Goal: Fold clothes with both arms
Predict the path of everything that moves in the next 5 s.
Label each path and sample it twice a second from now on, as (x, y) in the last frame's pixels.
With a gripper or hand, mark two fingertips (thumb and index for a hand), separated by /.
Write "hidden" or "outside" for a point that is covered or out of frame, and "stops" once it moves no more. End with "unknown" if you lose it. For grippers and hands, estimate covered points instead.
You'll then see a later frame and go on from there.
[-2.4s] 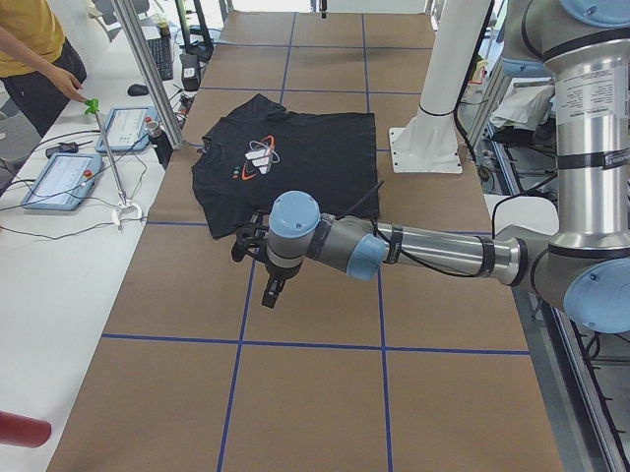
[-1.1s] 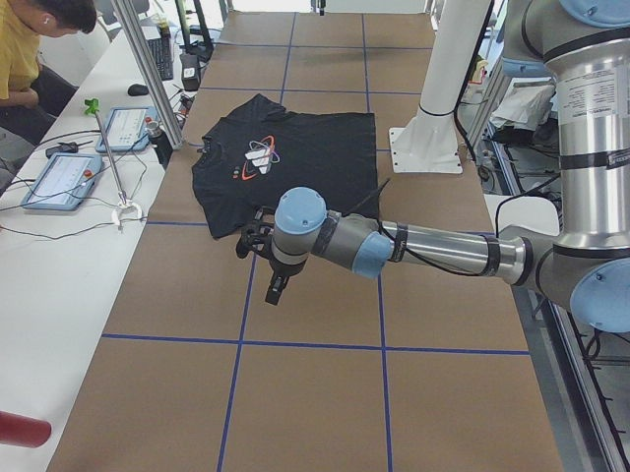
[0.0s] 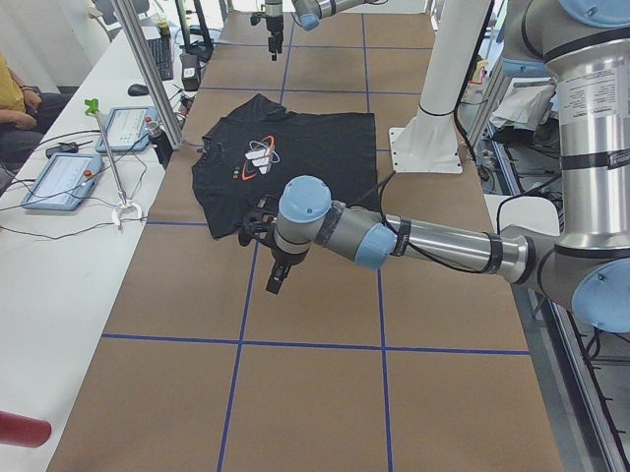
hand on the left: (33, 119)/(35, 125) (37, 121)/(40, 128) (42, 124)/(45, 130) (58, 117)/(61, 121) (59, 115)/(62, 119) (59, 114)/(63, 117) (60, 110)/(64, 114) (61, 106)/(66, 110) stops
hand on the right: (33, 103)/(38, 108) (34, 105)/(39, 110) (36, 106)/(40, 112) (57, 98)/(62, 103) (62, 97)/(67, 101) (65, 96)/(71, 100) outside outside outside outside outside
robot's right gripper: (276, 60)/(281, 53) (259, 81)/(266, 75) (256, 88)/(263, 82) (254, 91)/(260, 86) (256, 95)/(262, 90) stops

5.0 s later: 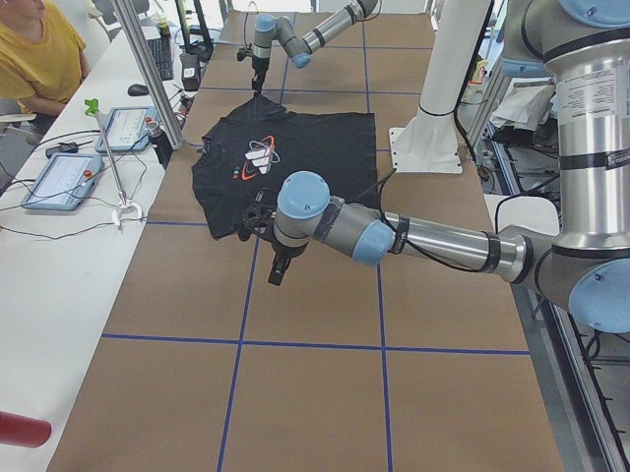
robot's left gripper: (276, 277)/(288, 245) (276, 277)/(289, 245) (276, 277)/(289, 245) (275, 275)/(288, 243) (263, 258)/(276, 227) (260, 253)/(272, 222) (259, 253)/(272, 221) (259, 252)/(272, 221) (255, 248)/(268, 217) (230, 214)/(243, 187) (209, 234)/(224, 209)
robot's right gripper: (257, 96)/(260, 93) (257, 96)/(260, 92) (258, 95)/(259, 94) (257, 93)/(257, 93) (256, 95)/(256, 95) (249, 109)/(249, 109) (247, 118)/(247, 118) (248, 123)/(248, 123) (245, 126)/(249, 121) (254, 112)/(262, 105) (280, 96)/(286, 91)

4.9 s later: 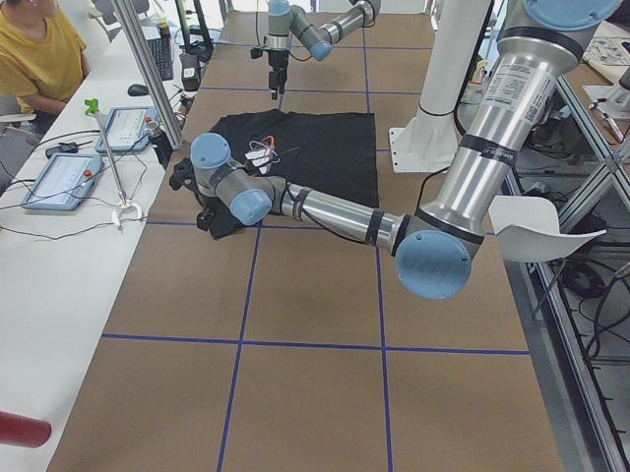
robot's left gripper: (210, 226)/(225, 201) (221, 246)/(235, 222) (226, 243)/(240, 221) (221, 243)/(233, 221) (219, 243)/(229, 220) (209, 247)/(218, 225) (210, 240)/(216, 223) (214, 240)/(218, 227) (215, 237)/(218, 228) (218, 225)/(219, 225) (238, 191)/(238, 191)
robot's right gripper: (275, 99)/(282, 94) (290, 86)/(295, 82) (294, 80)/(300, 76) (297, 75)/(303, 72) (299, 73)/(305, 69) stops

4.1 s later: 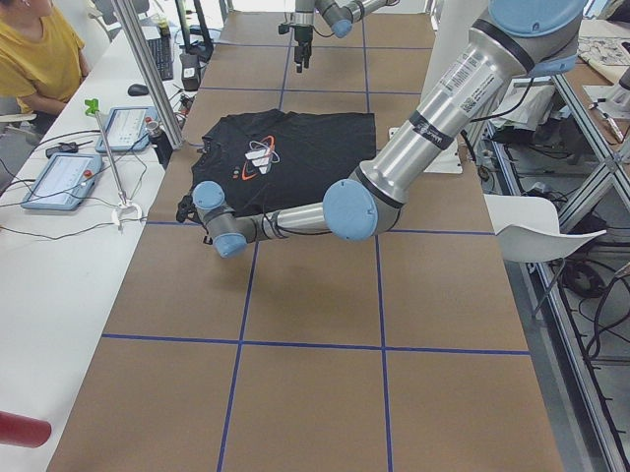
hand on the left: (64, 102)/(68, 106) (64, 102)/(68, 106) (64, 102)/(68, 106) (64, 102)/(68, 106) (59, 104)/(63, 108) (46, 108)/(50, 114) (32, 112)/(37, 119) (17, 118)/(21, 125) outside outside (65, 104)/(71, 98)
hand on the right: outside outside outside outside (85, 72)/(90, 75) outside outside outside (38, 72)/(44, 75) (65, 47)/(70, 45) (105, 13)/(109, 5)
robot's left gripper: (215, 236)/(218, 229) (220, 223)/(220, 222) (239, 187)/(239, 186) (236, 172)/(236, 172) (229, 174)/(229, 174) (223, 171)/(223, 171) (222, 172)/(223, 160) (247, 171)/(250, 147) (267, 173)/(270, 148) stops
robot's right gripper: (300, 72)/(307, 68) (301, 72)/(307, 68) (301, 73)/(307, 68) (301, 73)/(308, 68) (301, 73)/(308, 68) (301, 73)/(308, 68) (301, 73)/(308, 69) (308, 78)/(317, 74) (342, 96)/(353, 89) (366, 110)/(377, 102) (366, 117)/(376, 108)

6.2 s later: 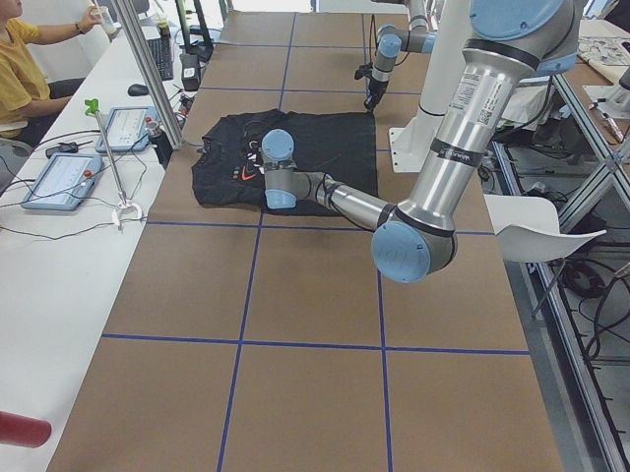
robot's left gripper: (268, 174)/(270, 149) (270, 175)/(269, 149) (275, 182)/(274, 155) (274, 183)/(273, 156) (274, 183)/(273, 156) (274, 184)/(273, 157) (274, 184)/(273, 157) (274, 185)/(273, 158) (278, 191)/(274, 165) (307, 192)/(299, 169) (332, 193)/(323, 172)
robot's right gripper: (370, 114)/(370, 113) (372, 109)/(372, 109) (373, 110)/(377, 106) (375, 114)/(384, 104) (368, 115)/(377, 105) (370, 116)/(375, 109) (370, 117)/(375, 111) (373, 114)/(373, 114) (372, 107)/(372, 107) (376, 104)/(377, 104) (377, 102)/(377, 102)

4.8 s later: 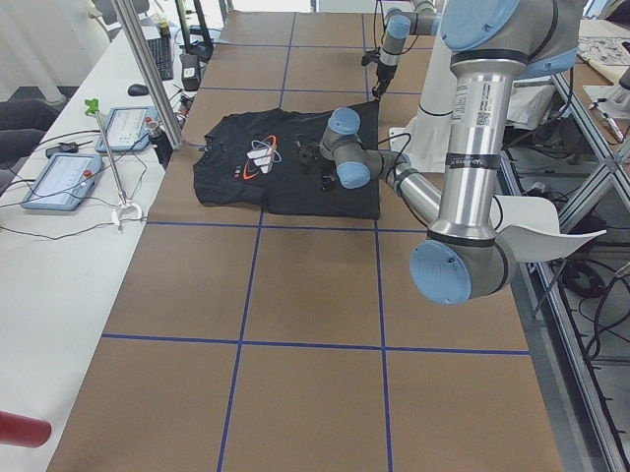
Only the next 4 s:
robot's left gripper: (322, 189)/(313, 167) (341, 202)/(332, 182) (357, 212)/(347, 195) (375, 210)/(364, 194) (383, 214)/(371, 198) (386, 217)/(373, 201) (385, 219)/(374, 205) (382, 218)/(376, 210) (378, 214)/(378, 213)

